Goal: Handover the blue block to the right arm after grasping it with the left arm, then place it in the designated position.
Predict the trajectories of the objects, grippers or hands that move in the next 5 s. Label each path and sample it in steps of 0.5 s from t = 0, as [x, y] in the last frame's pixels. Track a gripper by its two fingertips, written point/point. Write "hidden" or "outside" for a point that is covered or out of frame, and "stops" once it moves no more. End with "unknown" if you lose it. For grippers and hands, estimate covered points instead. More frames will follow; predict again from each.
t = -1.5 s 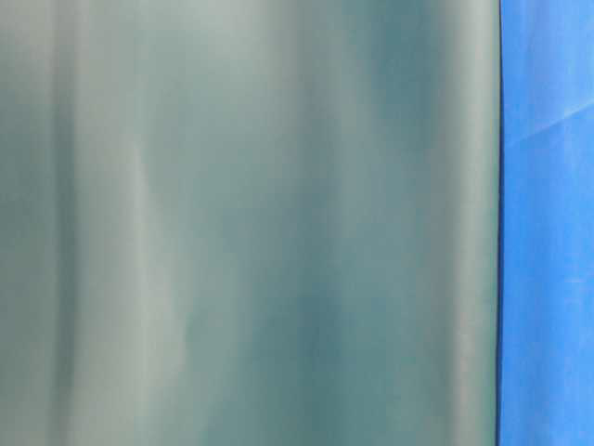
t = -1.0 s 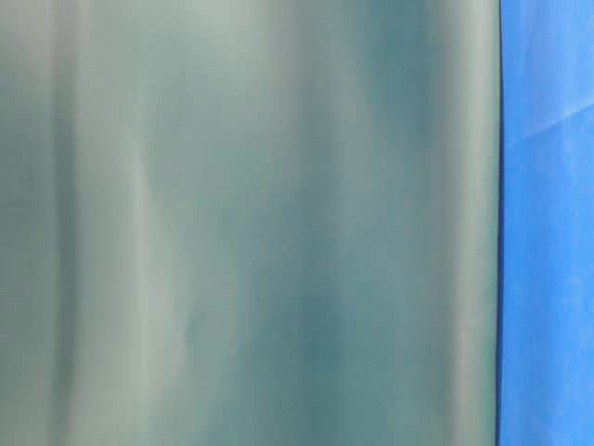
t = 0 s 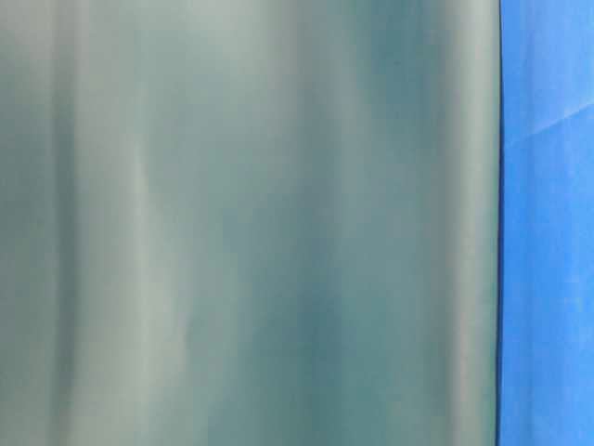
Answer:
left gripper: outside outside outside [257, 224]/[278, 229] [284, 250]/[298, 251] [311, 276]/[318, 273] [333, 297]/[334, 291] [333, 297]/[334, 291] outside outside outside

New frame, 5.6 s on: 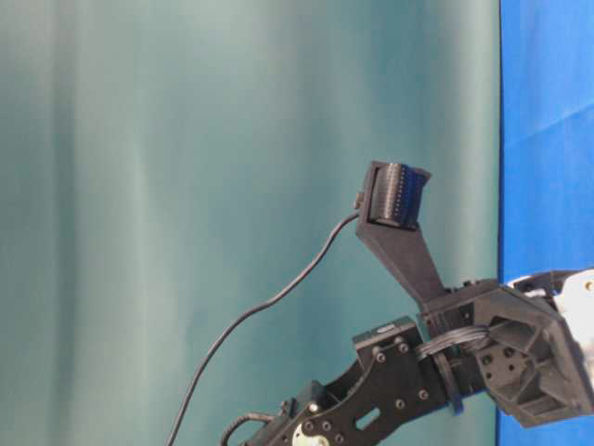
blue block: hidden hidden [509, 296] [335, 298] [258, 312] [255, 313] [250, 309] [227, 293] [159, 308] [128, 317] [125, 319]
left gripper: outside outside [557, 303]/[553, 307] [377, 302]/[375, 305] [297, 313]/[302, 313] [294, 314]/[299, 314] [289, 309]/[295, 310] [259, 282]/[274, 285] [175, 286]/[203, 283] [140, 293]/[174, 288] [136, 295]/[171, 289]

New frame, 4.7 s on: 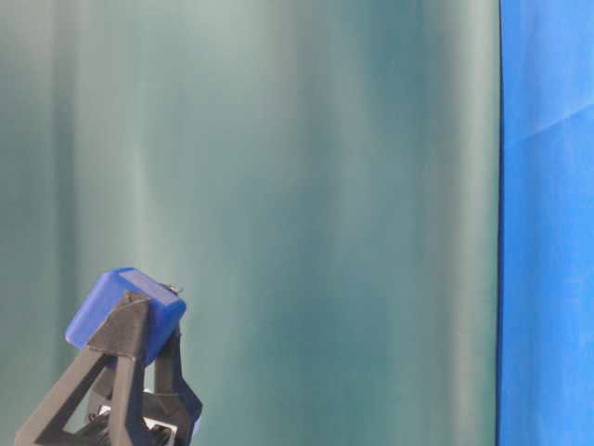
right gripper: outside outside outside outside outside outside outside [86, 49]/[198, 29] [82, 145]/[195, 120] [70, 284]/[186, 258] [63, 358]/[179, 334]

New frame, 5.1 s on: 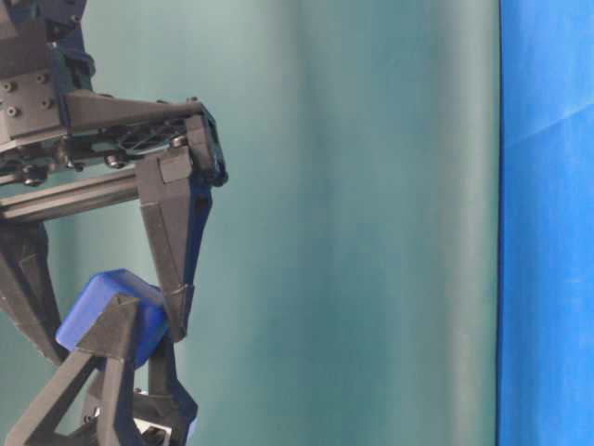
blue block: [114, 320] [115, 321] [117, 321] [115, 284] [109, 219] [109, 177] [116, 178] [121, 175] [123, 166] [124, 162] [136, 158]
left gripper: [127, 295]/[162, 291] [129, 296]/[162, 292] [130, 303]/[174, 291] [124, 323]/[173, 306] [112, 355]/[161, 332] [105, 375]/[153, 349] stops
right gripper: [62, 364]/[178, 340] [66, 362]/[179, 339] [71, 360]/[181, 337] [72, 324]/[179, 299] [71, 262]/[173, 235] [74, 221]/[172, 194] [82, 207]/[161, 196] [92, 187]/[141, 194] [104, 183]/[129, 189] [111, 181]/[124, 186] [124, 177]/[138, 182]

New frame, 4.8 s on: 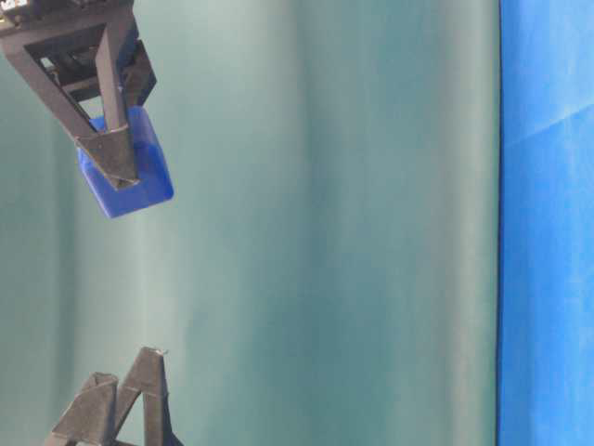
blue block: [125, 162] [156, 151] [207, 122] [233, 101] [235, 99] [335, 148] [477, 214] [574, 257] hidden hidden hidden
right gripper: [112, 181]/[125, 186] [147, 171]/[161, 176] [207, 140]/[222, 146] [235, 120]/[252, 124] [238, 118]/[254, 122] [346, 166]/[367, 171] [495, 232]/[509, 238] [592, 276]/[592, 282] outside outside outside

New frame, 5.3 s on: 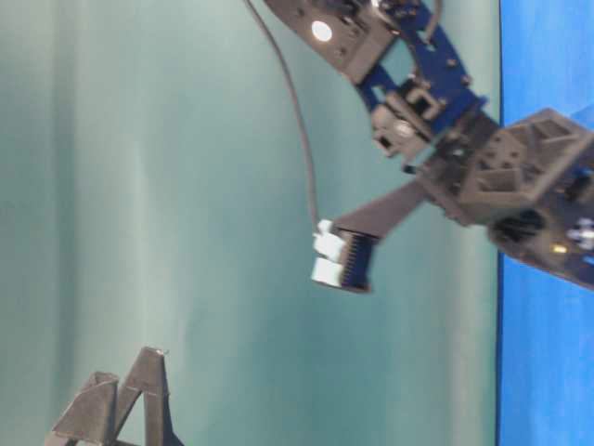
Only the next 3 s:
right gripper: outside outside [327, 159]/[333, 165] [278, 116]/[275, 116] [230, 75]/[216, 68] [175, 96]/[156, 81] [146, 111]/[116, 92]

